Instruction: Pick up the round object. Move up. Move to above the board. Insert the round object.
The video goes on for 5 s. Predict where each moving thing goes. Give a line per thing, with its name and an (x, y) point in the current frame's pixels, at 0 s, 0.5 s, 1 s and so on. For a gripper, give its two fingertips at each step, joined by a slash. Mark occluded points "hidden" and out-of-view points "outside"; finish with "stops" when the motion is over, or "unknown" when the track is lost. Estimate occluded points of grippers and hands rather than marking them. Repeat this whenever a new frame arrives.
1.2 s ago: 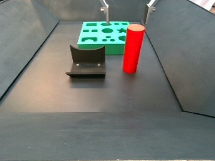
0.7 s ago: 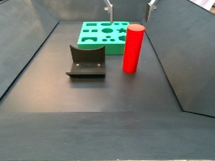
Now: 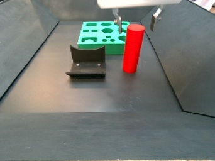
red cylinder: (133, 48) (133, 48) (134, 48) (133, 47) (136, 45) (139, 32) (143, 19) (148, 10) (140, 4) hidden hidden
gripper: (122, 32)/(150, 30) (121, 41)/(148, 39) (128, 41)/(140, 40) (127, 40)/(139, 39) (128, 39)/(139, 38) (131, 24)/(144, 23) (138, 1)/(152, 0) outside outside outside outside

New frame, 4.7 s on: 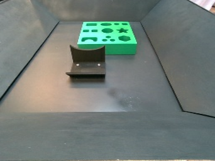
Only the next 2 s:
red cylinder: hidden hidden (109, 8) (108, 14) (107, 15)
gripper: outside outside outside (103, 3)/(112, 3) (101, 7)/(110, 8)

